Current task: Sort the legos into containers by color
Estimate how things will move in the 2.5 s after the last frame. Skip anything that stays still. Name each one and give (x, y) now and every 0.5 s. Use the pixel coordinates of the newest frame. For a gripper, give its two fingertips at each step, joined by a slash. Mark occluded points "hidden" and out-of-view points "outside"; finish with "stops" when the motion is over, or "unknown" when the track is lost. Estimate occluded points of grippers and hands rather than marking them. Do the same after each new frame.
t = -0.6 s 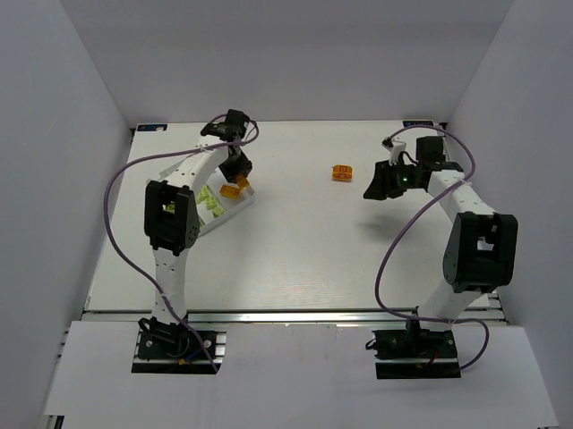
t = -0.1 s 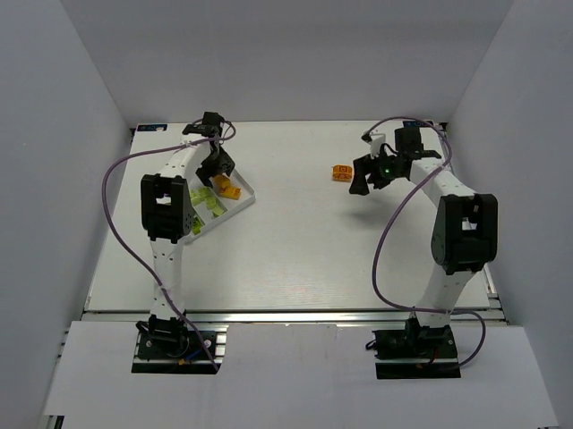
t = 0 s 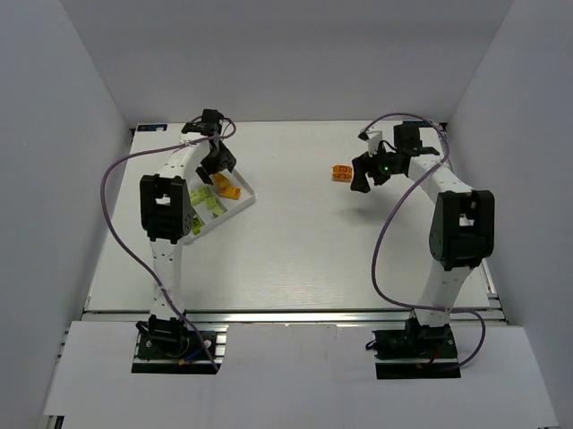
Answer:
rounded orange printed lego: (342, 173) (338, 175) (333, 177) (241, 168) (226, 176) (236, 184)
robot's left gripper: (212, 183)/(229, 172) (217, 175)/(237, 162) (201, 195)/(222, 181) (196, 211)/(214, 198) (193, 222)/(211, 208) (197, 219)/(216, 205)
robot's right gripper: (352, 187)/(368, 176) (347, 177)/(354, 157) (333, 181)/(334, 173) (237, 171)/(239, 163) (224, 178)/(229, 171) (225, 189)/(238, 172)

